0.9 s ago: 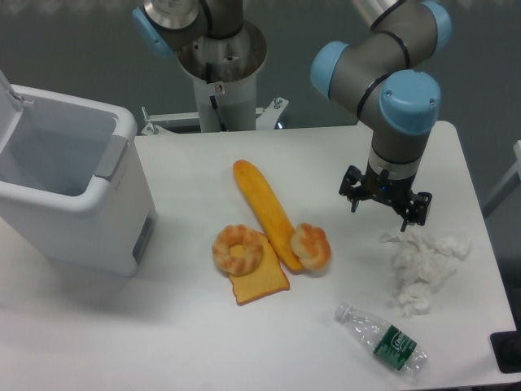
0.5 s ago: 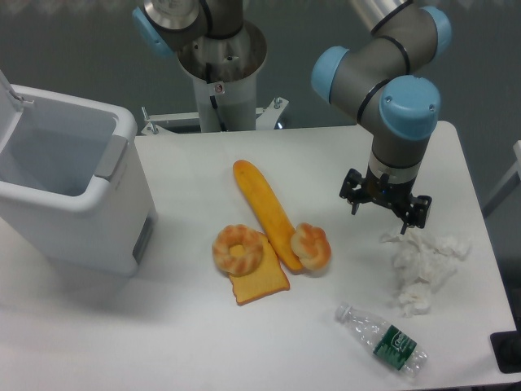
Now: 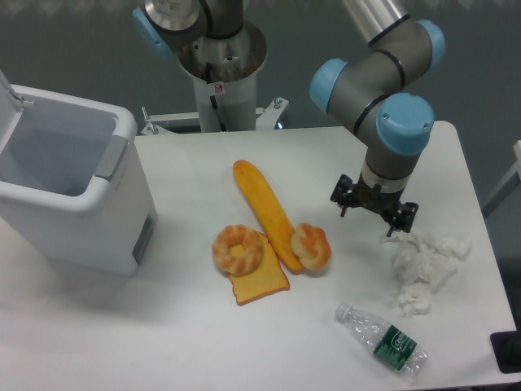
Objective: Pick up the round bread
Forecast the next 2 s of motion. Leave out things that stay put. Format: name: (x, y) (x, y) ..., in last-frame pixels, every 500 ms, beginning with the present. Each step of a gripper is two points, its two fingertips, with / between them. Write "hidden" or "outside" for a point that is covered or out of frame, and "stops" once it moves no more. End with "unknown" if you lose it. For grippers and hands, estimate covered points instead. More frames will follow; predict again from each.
round knotted bread roll: (311, 247) (311, 247) (309, 248) (318, 255) (356, 257)
gripper: (392, 230)/(350, 213) (350, 243)/(310, 224) (320, 254)/(289, 237) (312, 245)/(312, 245) (347, 246)/(347, 246)

